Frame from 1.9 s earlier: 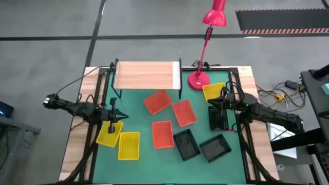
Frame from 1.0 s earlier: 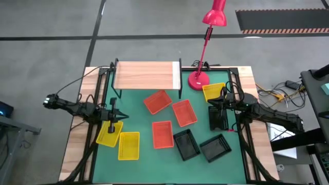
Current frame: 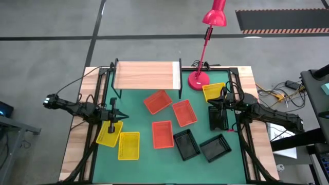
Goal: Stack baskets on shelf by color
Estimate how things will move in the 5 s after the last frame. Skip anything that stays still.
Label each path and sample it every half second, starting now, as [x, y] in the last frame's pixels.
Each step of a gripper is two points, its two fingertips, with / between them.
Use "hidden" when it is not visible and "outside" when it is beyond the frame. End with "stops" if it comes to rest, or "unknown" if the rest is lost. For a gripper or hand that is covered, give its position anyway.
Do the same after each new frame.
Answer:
robot's left gripper: [129, 118]/[129, 118] [129, 118]/[129, 118] [129, 118]/[129, 118] [117, 111]/[117, 111] [111, 107]/[111, 107] [118, 100]/[118, 100] [139, 102]/[139, 102] [160, 116]/[160, 116] [146, 145]/[146, 145] [132, 164]/[132, 164] [124, 166]/[124, 170]
robot's right gripper: [206, 102]/[206, 102] [206, 102]/[206, 102] [206, 102]/[206, 102] [206, 100]/[206, 100] [207, 96]/[207, 96] [213, 96]/[213, 96] [214, 96]/[214, 96] [213, 96]/[213, 96] stops

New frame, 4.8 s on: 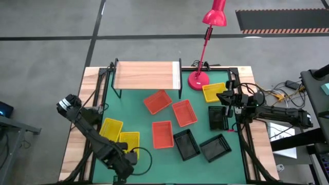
yellow basket: [129, 146] [129, 146] [129, 146] [134, 152] [141, 168] [143, 180] [141, 173] [138, 161] [136, 153] [134, 154] [133, 154]
robot's left gripper: [125, 168]/[125, 169] [128, 159]/[128, 167] [131, 159]/[130, 166] [133, 166]/[133, 167] [139, 155]/[139, 155] [147, 168]/[147, 168] [145, 176]/[145, 176] [128, 149]/[128, 149] [143, 155]/[143, 155] [144, 162]/[146, 165] [146, 162]/[149, 165]

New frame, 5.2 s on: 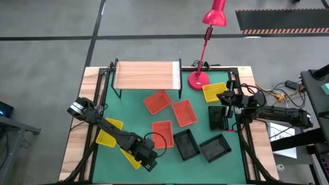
yellow basket: [133, 154] [133, 155] [132, 155] [133, 151] [140, 127] [137, 74] [125, 72] stops
robot's left gripper: [144, 161]/[146, 163] [145, 161]/[148, 166] [146, 161]/[148, 164] [141, 164]/[142, 164] [144, 139]/[144, 139] [137, 88]/[137, 88] [127, 84]/[127, 84] [127, 84]/[127, 84] [128, 81]/[127, 85] [133, 80]/[134, 85] [154, 111]/[153, 117]

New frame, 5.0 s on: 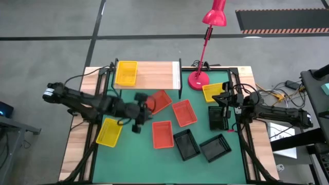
red basket: [185, 113] [185, 113] [185, 113] [185, 113] [185, 113] [185, 113] [185, 113] [185, 113] [186, 113] [189, 115] [172, 106]
robot's left gripper: [154, 111]/[153, 117] [154, 99]/[154, 104] [148, 104]/[148, 108] [145, 117]/[145, 117] [140, 120]/[140, 121] [134, 112]/[134, 113] [134, 111]/[134, 112] [135, 110]/[135, 110] [135, 109]/[135, 110] [131, 107]/[131, 107] [126, 105]/[126, 106]
robot's right gripper: [208, 98]/[208, 98] [208, 91]/[208, 91] [205, 91]/[205, 91] [183, 106]/[183, 106] [181, 116]/[181, 116] [187, 123]/[187, 120] [189, 126]/[188, 121] [188, 126]/[187, 123] [187, 125]/[187, 125] [189, 127]/[189, 126] [175, 121]/[175, 121]

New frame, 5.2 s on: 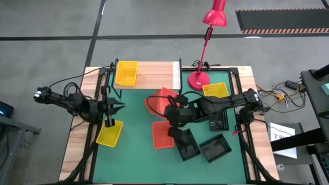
red basket: [166, 103] [160, 85] [156, 72] [151, 73] [150, 73] [150, 73] stops
robot's left gripper: [125, 105]/[125, 106] [118, 103]/[118, 103] [117, 106]/[118, 107] stops
robot's right gripper: [167, 115]/[167, 115] [158, 95]/[158, 95] [154, 85]/[154, 85] [152, 84]/[153, 82] [154, 79]/[155, 75] [165, 71]/[165, 71] [161, 73]/[161, 73] [160, 78]/[160, 78] [162, 82]/[162, 82] [173, 105]/[173, 105] [175, 109]/[175, 109]

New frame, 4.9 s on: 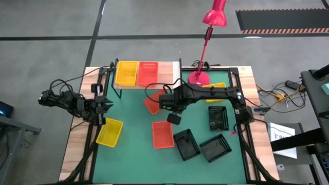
black basket: [218, 118] [218, 118] [218, 118] [218, 118] [218, 118] [218, 118] [218, 119] [217, 120] [204, 110] [191, 95] [177, 79]
robot's right gripper: [175, 108]/[175, 108] [182, 121]/[182, 121] [203, 126]/[203, 126] [212, 130]/[213, 126] [212, 133]/[212, 129] [212, 132]/[213, 129] [211, 131]/[211, 131] [206, 131]/[206, 131] [194, 121]/[195, 120] [177, 108]/[177, 108] [167, 89]/[167, 89]

